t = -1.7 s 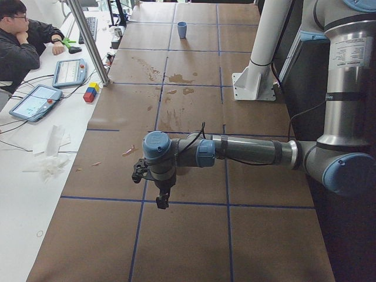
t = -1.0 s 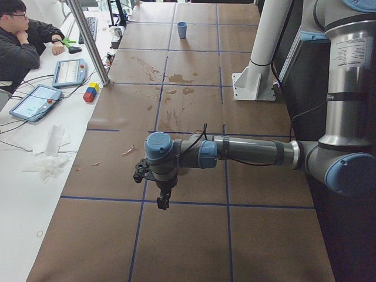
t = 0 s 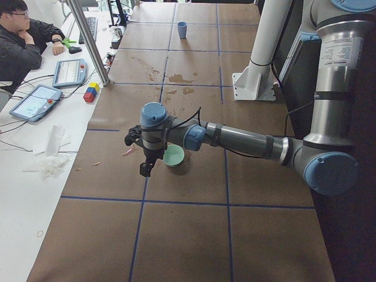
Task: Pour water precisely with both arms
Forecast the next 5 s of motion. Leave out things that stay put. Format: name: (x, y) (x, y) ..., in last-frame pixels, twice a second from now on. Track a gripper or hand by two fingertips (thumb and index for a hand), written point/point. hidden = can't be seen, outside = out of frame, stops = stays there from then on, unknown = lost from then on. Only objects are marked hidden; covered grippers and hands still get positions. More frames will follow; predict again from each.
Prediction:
light green bowl: (173, 156) (173, 156) (173, 156) (173, 156) (173, 155) (173, 155) (169, 143) (163, 124) (165, 100) (172, 82) (176, 82)
robot's left gripper: (148, 176)/(160, 160) (163, 168)/(169, 152) (172, 174)/(174, 157) (175, 173)/(176, 156) (175, 169)/(176, 155) (176, 166)/(176, 162) (174, 158)/(174, 158) (164, 134)/(164, 134) (167, 101)/(167, 100) (177, 89)/(177, 89) (179, 88)/(179, 88)

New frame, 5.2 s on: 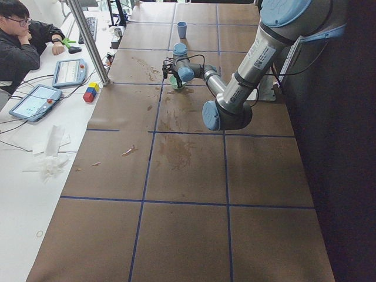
robot's left gripper: (179, 88)/(179, 88) (180, 89)/(180, 86) (179, 90)/(178, 79) (176, 94)/(176, 82) (173, 99)/(175, 88) stops
robot's right gripper: (189, 3)/outside (189, 3)/outside (189, 2)/outside (188, 4)/outside (187, 6)/(185, 1) (189, 8)/(188, 3) (193, 17)/(191, 12) (193, 27)/(192, 22) (192, 33)/(191, 27) (189, 35)/(188, 29) (186, 36)/(186, 30)

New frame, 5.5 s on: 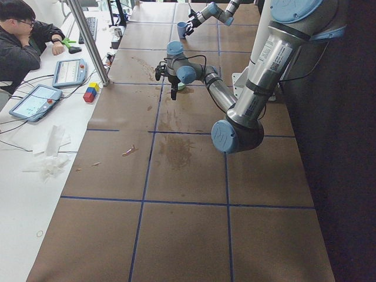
blue cup: (182, 30) (182, 30) (182, 30) (181, 30) (180, 29) (178, 27) (175, 27) (172, 29) (169, 30) hidden hidden
human hand on the left: (22, 36)/(29, 35) (22, 36)/(29, 35) (22, 36)/(29, 35) (22, 36)/(29, 35) (22, 36)/(29, 35) (23, 36)/(30, 36) (30, 37)/(37, 38) (42, 38)/(48, 40) (53, 38)/(58, 43) stops
robot's right gripper: (184, 36)/(184, 30) (184, 36)/(183, 30) (183, 36)/(183, 29) (182, 36)/(182, 29) (181, 35)/(181, 30) (179, 32)/(179, 27) (175, 33)/(174, 27) (173, 33)/(172, 26) (170, 40)/(168, 33) (170, 54)/(168, 46) (173, 64)/(171, 54)

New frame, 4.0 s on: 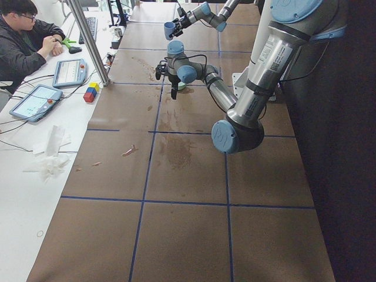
robot's right gripper: (170, 40)/(168, 33) (170, 55)/(168, 46) (173, 64)/(171, 54) (174, 65)/(171, 54) stops

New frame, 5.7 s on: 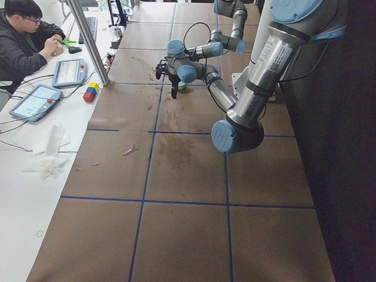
blue cup: hidden hidden hidden hidden (169, 44) (169, 32) (171, 28) (173, 28) (175, 28) (177, 28) (178, 28)
robot's right gripper: (177, 64)/(172, 54) (176, 63)/(172, 53) (174, 60)/(170, 50) (173, 61)/(169, 50) (171, 52)/(168, 42) (171, 39)/(170, 32) (173, 32)/(172, 25) (174, 33)/(173, 27) (176, 33)/(176, 28) stops

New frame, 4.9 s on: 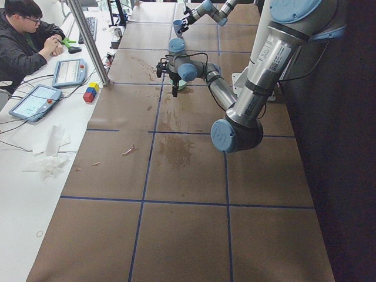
robot's left gripper: (175, 97)/(177, 85) (175, 97)/(177, 85) (176, 97)/(177, 85) (175, 96)/(177, 85) (176, 97)/(177, 85) (176, 96)/(177, 85) (176, 95)/(177, 84) (178, 94)/(179, 83) (181, 90)/(181, 79) (182, 87)/(181, 76) (181, 88)/(179, 78)
robot's right gripper: (179, 33)/(178, 27) (179, 33)/(179, 27) (180, 33)/(179, 26) (182, 31)/(181, 25) (185, 33)/(184, 27) (192, 29)/(190, 25) (194, 22)/(192, 18) (192, 11)/(190, 8) (189, 8)/(188, 4) (191, 3)/outside outside

